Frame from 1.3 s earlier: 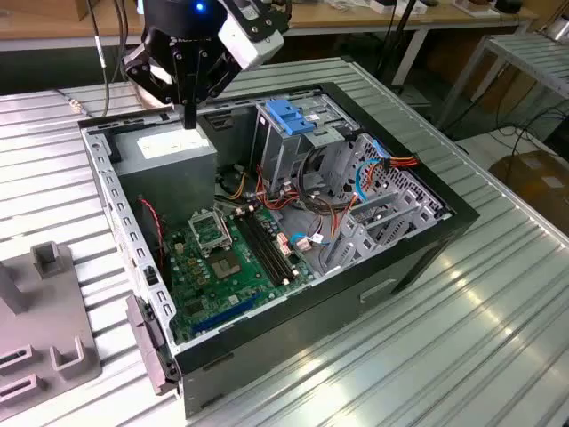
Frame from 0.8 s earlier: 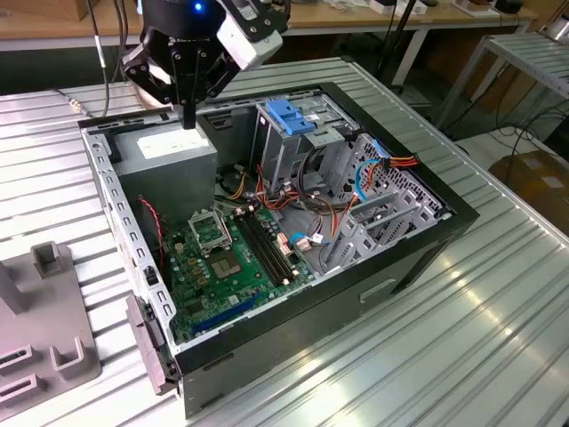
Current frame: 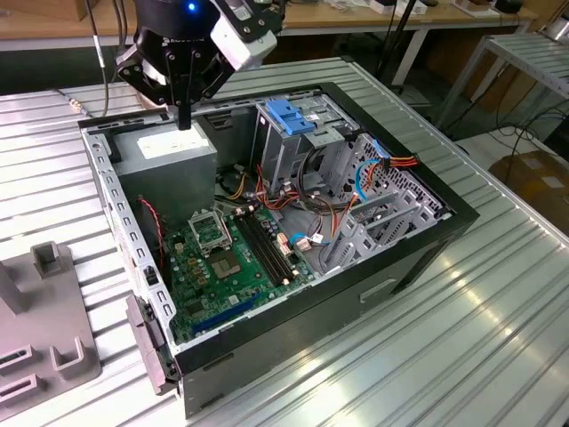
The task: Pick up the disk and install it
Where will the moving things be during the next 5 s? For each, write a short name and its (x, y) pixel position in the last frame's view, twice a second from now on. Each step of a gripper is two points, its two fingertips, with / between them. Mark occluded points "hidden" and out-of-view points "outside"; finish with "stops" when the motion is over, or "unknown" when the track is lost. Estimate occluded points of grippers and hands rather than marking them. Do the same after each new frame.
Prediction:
gripper: (187, 128)/(186, 128) (185, 129)/(185, 129) (182, 129)/(182, 129) (180, 130)/(180, 130) (178, 130)/(178, 130) (176, 130)/(176, 130) (174, 131)/(174, 131) (171, 131)/(171, 131) (169, 132)/(169, 132) stops

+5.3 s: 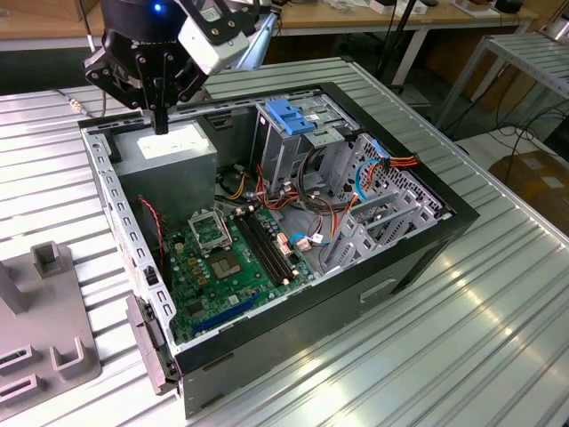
gripper: (164, 133)/(164, 133) (162, 133)/(162, 133) (160, 134)/(159, 134) (157, 134)/(157, 134) (154, 135)/(154, 135) (152, 135)/(152, 135) (149, 136)/(149, 136) (146, 137)/(146, 137) (143, 137)/(143, 137) (140, 138)/(140, 138) (137, 138)/(137, 139)

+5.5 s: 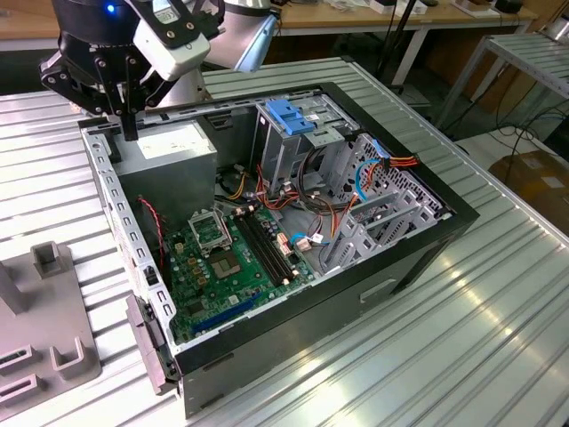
gripper: (134, 139)/(134, 139) (132, 140)/(131, 140) (128, 140)/(128, 140) (124, 141)/(124, 141) (120, 142)/(120, 142) (115, 143)/(115, 143) (110, 144)/(110, 144) (106, 145)/(105, 145) (101, 146)/(101, 146) (96, 147)/(96, 147) (89, 148)/(89, 148)

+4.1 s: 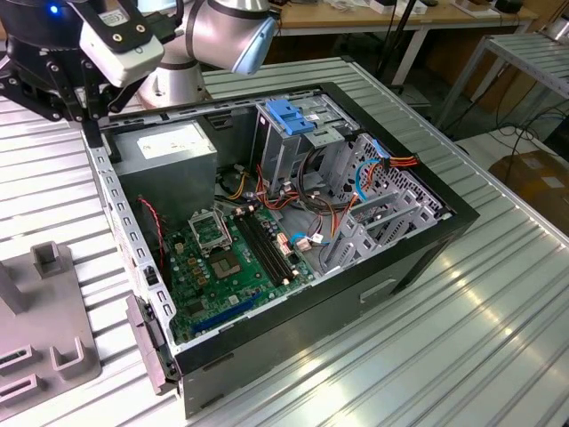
gripper: (100, 146)/(100, 146) (95, 147)/(95, 147) (88, 149)/(88, 149) (82, 150)/(81, 150) (76, 151)/(76, 151) (70, 152)/(70, 153) (63, 154)/(63, 154) (54, 156)/(54, 156) (43, 158)/(43, 158) (16, 162)/(16, 162) outside

